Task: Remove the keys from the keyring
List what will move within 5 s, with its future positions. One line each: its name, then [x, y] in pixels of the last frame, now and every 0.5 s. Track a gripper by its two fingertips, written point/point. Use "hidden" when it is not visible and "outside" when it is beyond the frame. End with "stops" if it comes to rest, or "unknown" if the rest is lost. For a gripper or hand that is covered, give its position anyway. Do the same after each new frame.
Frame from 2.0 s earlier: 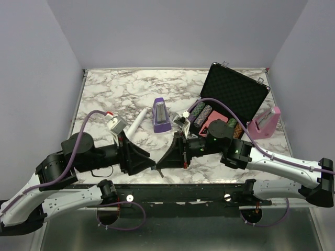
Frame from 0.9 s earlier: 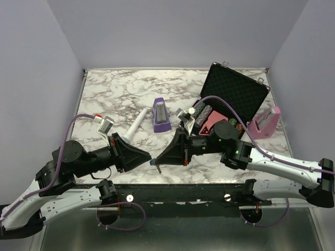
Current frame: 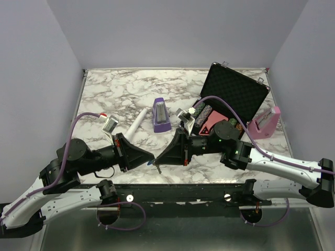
blue key tag: [151, 163] [152, 163] [152, 163] [151, 166] [148, 170] [149, 173] [150, 173] [151, 168] stops
small silver key: [159, 168] [158, 168] [158, 169] [156, 172] [153, 176] [153, 180] [153, 179] [152, 175] stops
robot's left gripper: [154, 155]/[154, 155] [154, 155]/[154, 155] [153, 156]/[153, 156] [152, 159]/[152, 159] [152, 164]/[152, 164] [154, 168]/[154, 168] [153, 167]/[153, 167] [145, 152]/[151, 163] [146, 156]/[152, 166] [148, 159]/[151, 166] [150, 160]/[152, 163]
robot's right gripper: [155, 161]/[155, 161] [154, 161]/[154, 160] [154, 161]/[154, 161] [152, 163]/[152, 163] [152, 169]/[152, 169] [153, 174]/[153, 174] [153, 173]/[153, 173] [152, 170]/[152, 170] stops

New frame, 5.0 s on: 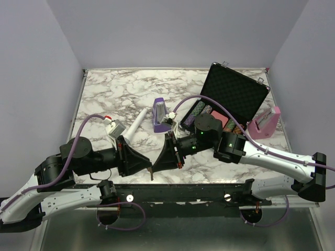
blue key tag: [150, 168] [149, 169] [149, 168] [148, 164] [148, 156] [143, 158] [145, 170] [147, 175] [149, 178] [150, 180] [150, 182]
small silver key: [151, 175] [152, 176] [151, 174] [151, 169] [150, 162] [148, 162] [149, 176] [151, 180] [152, 183] [152, 184] [155, 185]
robot's left gripper: [150, 160]/[152, 163] [152, 162]/[152, 162] [148, 160]/[148, 160] [149, 160]/[149, 160] [145, 159]/[145, 159] [135, 156]/[138, 158] [136, 153]/[143, 168] [143, 161]/[146, 180] [149, 168]/[150, 180] [152, 176]/[153, 180] [154, 178]/[154, 178]
robot's right gripper: [152, 170]/[152, 170] [152, 171]/[152, 171] [152, 169]/[152, 169] [152, 165]/[152, 165] [152, 157]/[152, 157] [148, 157]/[148, 157] [149, 171]/[149, 171] [151, 176]/[151, 176] [151, 179]/[151, 179] [151, 179]/[151, 179] [154, 179]/[154, 179]

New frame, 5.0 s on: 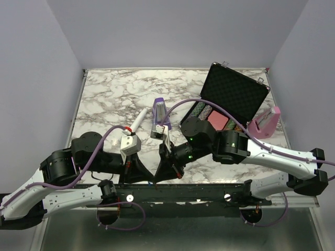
blue key tag: [150, 182] [152, 174] [153, 165] [151, 163] [150, 159] [144, 164] [144, 171] [144, 177] [144, 178] [146, 175] [146, 174]
small silver key: [155, 185] [158, 176] [159, 167] [158, 165] [157, 164] [153, 166] [154, 174] [154, 178] [154, 179] [155, 176] [153, 175]
robot's left gripper: [154, 178]/[154, 178] [156, 168]/[156, 168] [156, 157]/[156, 157] [153, 154]/[153, 154] [150, 150]/[153, 157] [133, 147]/[137, 157] [134, 156]/[137, 172] [142, 164]/[143, 178] [144, 174]/[144, 174] [144, 172]/[144, 172] [142, 169]/[142, 169]
robot's right gripper: [154, 179]/[154, 179] [156, 172]/[157, 169] [153, 164]/[154, 161] [151, 161]/[152, 159] [151, 160]/[151, 160] [146, 163]/[146, 163] [147, 172]/[147, 172] [147, 177]/[147, 177] [147, 178]/[147, 178] [149, 173]/[149, 173] [146, 170]/[146, 170]

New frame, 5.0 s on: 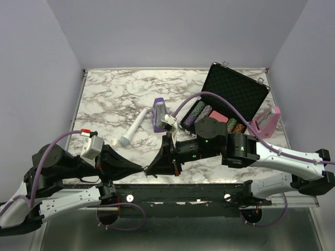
blue key tag: [146, 174] [142, 171] [141, 169] [142, 166] [139, 159] [138, 154] [145, 159] [152, 159] [155, 161] [154, 164] [154, 164]
small silver key: [153, 175] [152, 174] [150, 170] [151, 170] [156, 162] [167, 150] [174, 152] [172, 159] [170, 161] [171, 161] [174, 159]
robot's left gripper: [142, 169]/[142, 169] [140, 166]/[140, 166] [139, 162]/[139, 162] [138, 158]/[138, 158] [136, 151]/[136, 151] [137, 148]/[137, 148] [143, 157]/[143, 157] [152, 156]/[152, 156] [155, 157]/[155, 157] [142, 150]/[158, 151] [119, 146]/[136, 147]
robot's right gripper: [146, 170]/[146, 170] [145, 169]/[145, 169] [143, 166]/[143, 166] [144, 166]/[144, 166] [152, 152]/[152, 152] [161, 146]/[161, 146] [173, 152]/[173, 152] [170, 156]/[170, 156] [168, 159]/[168, 159] [167, 157]/[167, 157] [175, 156]/[175, 156]

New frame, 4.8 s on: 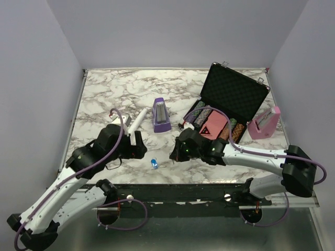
small silver key: [173, 160] [175, 156] [176, 157] [179, 157] stops
robot's left gripper: [128, 147]/[145, 148] [110, 146]/[128, 147] stops
robot's right gripper: [170, 156]/[170, 156] [175, 154]/[175, 154] [174, 152]/[176, 152] [171, 153]/[179, 151] [167, 147]/[185, 144] [178, 143]/[196, 141] [196, 143]/[212, 144] [205, 150]/[217, 152] [218, 154]/[226, 158] [207, 162]/[219, 165] [205, 163]/[217, 166]

